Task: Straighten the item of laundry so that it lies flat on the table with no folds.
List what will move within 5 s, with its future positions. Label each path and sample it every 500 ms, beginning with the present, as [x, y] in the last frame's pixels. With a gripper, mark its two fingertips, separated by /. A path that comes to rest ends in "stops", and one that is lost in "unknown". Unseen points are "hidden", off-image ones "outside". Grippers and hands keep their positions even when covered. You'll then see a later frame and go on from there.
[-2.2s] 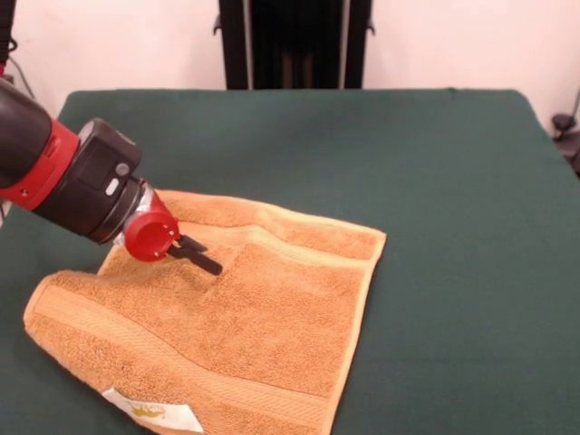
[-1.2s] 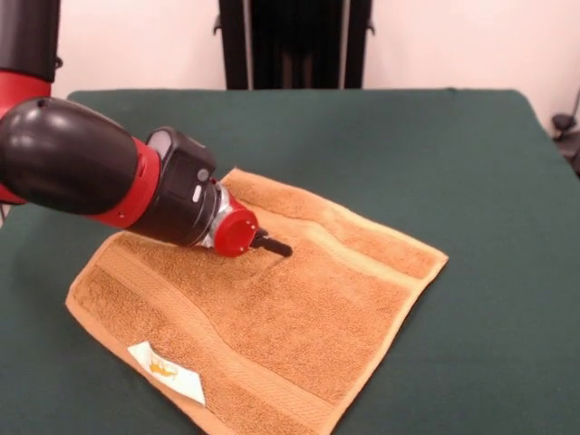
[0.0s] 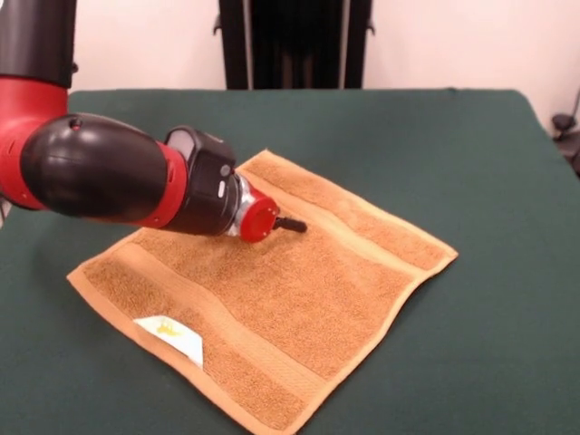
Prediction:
gripper: [300, 228]/[280, 215] [301, 224]/[280, 212] [302, 223]/[281, 211] [305, 198]/[284, 186] [308, 155]/[285, 144] [292, 164]/[266, 152] [260, 208]/[235, 195] [257, 249]/[239, 236] [285, 282]/[274, 270] [341, 287]/[328, 277] [433, 295]/[408, 284]

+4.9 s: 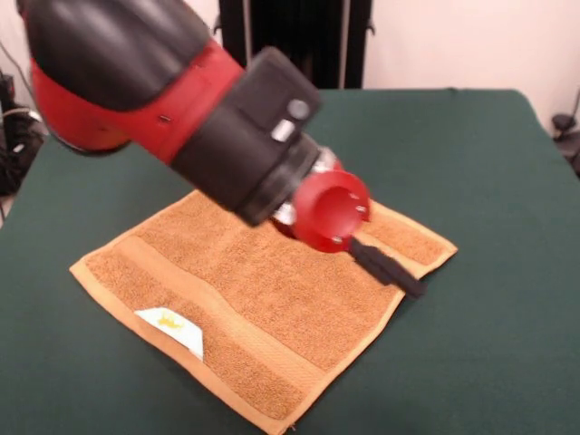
gripper: [414, 292]/[391, 282] [464, 300]/[437, 288] [448, 284]/[422, 273] [431, 228]/[403, 220] [415, 230]/[386, 222] [394, 246]/[369, 236] [398, 254]/[375, 243] [396, 263]/[376, 251] [398, 265]/[379, 253] stops

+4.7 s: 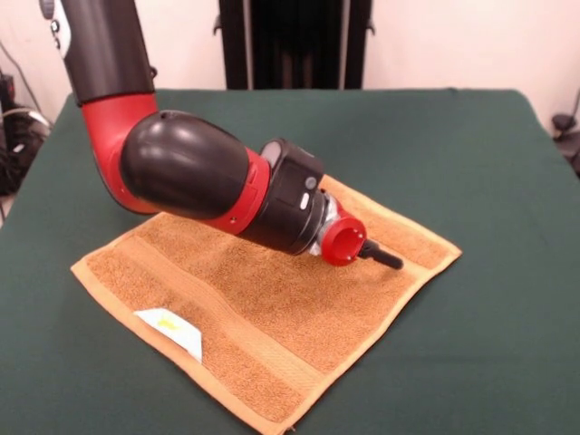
orange towel: [269, 277] [274, 278] [289, 280] [311, 282] [317, 283] stops
gripper: [398, 265]/[380, 253] [401, 266]/[383, 254] [425, 274]/[405, 262] [458, 285]/[436, 273] [473, 284]/[450, 273] [473, 285]/[450, 274] [465, 253]/[441, 244] [406, 164]/[378, 161] [303, 45]/[271, 44] [166, 103]/[135, 93] outside

